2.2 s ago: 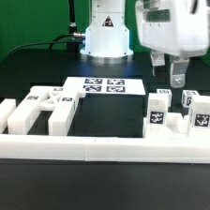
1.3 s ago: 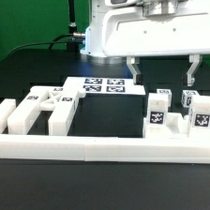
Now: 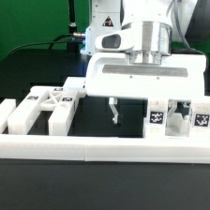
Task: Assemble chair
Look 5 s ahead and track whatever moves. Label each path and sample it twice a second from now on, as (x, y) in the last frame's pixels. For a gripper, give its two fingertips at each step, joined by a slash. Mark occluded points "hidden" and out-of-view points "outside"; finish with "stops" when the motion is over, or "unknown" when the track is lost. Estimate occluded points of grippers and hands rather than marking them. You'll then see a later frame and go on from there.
white chair seat with legs: (177, 120) (174, 120) (175, 119) (175, 119) (135, 106) (134, 88) (134, 79) (133, 86) (125, 99) (122, 101) (122, 101)
gripper: (122, 123)/(160, 126) (129, 129)/(157, 131) (142, 130)/(144, 130) (142, 130)/(144, 130) (110, 112)/(111, 112) (98, 74)/(99, 74) (104, 76)/(106, 76) (104, 80)/(105, 80) (100, 89)/(102, 89) (96, 95)/(98, 95) (91, 96)/(101, 97)

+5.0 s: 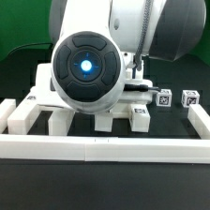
gripper: (91, 96)/(101, 97) (79, 98)/(111, 99) (79, 98)/(112, 99) (71, 99)/(108, 100) (37, 81)/(76, 79) (34, 90)/(72, 90) (32, 99)/(68, 100) (35, 107)/(70, 108) (40, 108)/(76, 109) (42, 111)/(77, 111) (52, 111)/(67, 111)

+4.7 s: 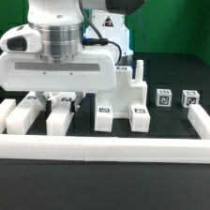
white chair seat with legs: (122, 101) (122, 101) (122, 101) (122, 101) (122, 101) (122, 101) (121, 101) (119, 101) (115, 102) (109, 103) (104, 103)
white chair back with cross brace: (46, 107) (42, 108) (42, 92) (56, 56) (102, 53) (117, 45) (125, 50) (120, 62) (115, 72) (110, 74) (104, 76)
gripper: (48, 111)/(71, 111) (52, 111)/(67, 111) (52, 98)/(67, 98) (67, 55)/(84, 55) (112, 48)/(128, 49) (124, 44)/(140, 45) (135, 46)/(151, 46) (132, 58)/(147, 58) (126, 70)/(142, 70) (122, 71)/(137, 72) (114, 71)/(145, 72)

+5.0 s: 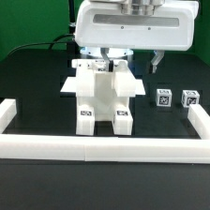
white cube nut with tags: (191, 99) (191, 99) (191, 99) (191, 99) (191, 99) (191, 99) (191, 99) (191, 99) (191, 99) (193, 99) (196, 99)
gripper: (114, 71)/(145, 72) (112, 71)/(147, 72) (112, 71)/(147, 72) (124, 56)/(159, 57) (160, 49)/(193, 50) (163, 53)/(196, 53) (180, 78)/outside (183, 80)/outside (182, 90)/outside (182, 96)/outside (190, 96)/(203, 96)

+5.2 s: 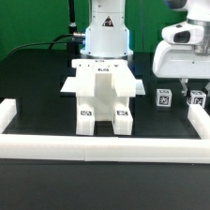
white cube nut with tags: (197, 99) (186, 68) (174, 47) (150, 46) (132, 49) (128, 54) (126, 54) (126, 54) (121, 54) (122, 54) (124, 54)
gripper: (190, 96)/(203, 96) (184, 73)/(197, 73) (163, 42)/(177, 41) (145, 36)/(159, 35) (122, 47)/(136, 46) (118, 51)/(132, 50) (116, 51)/(131, 51) (117, 51)/(131, 50) (111, 51)/(126, 51) (114, 51)/(129, 51) (114, 51)/(129, 51)

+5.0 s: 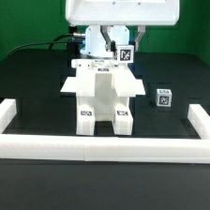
white cube nut with tags: (124, 54) (124, 55) (124, 58) (125, 59) (126, 60) (126, 60) (126, 60) (126, 61) stops
gripper: (114, 51)/(129, 51) (114, 51)/(129, 51) (114, 55)/(128, 55) (117, 57)/(132, 57) (108, 57)/(140, 57) (107, 56)/(142, 56) (108, 58)/(143, 59) (118, 58)/(133, 59) (118, 59)/(133, 60) (119, 60)/(132, 60) (116, 57)/(151, 57)

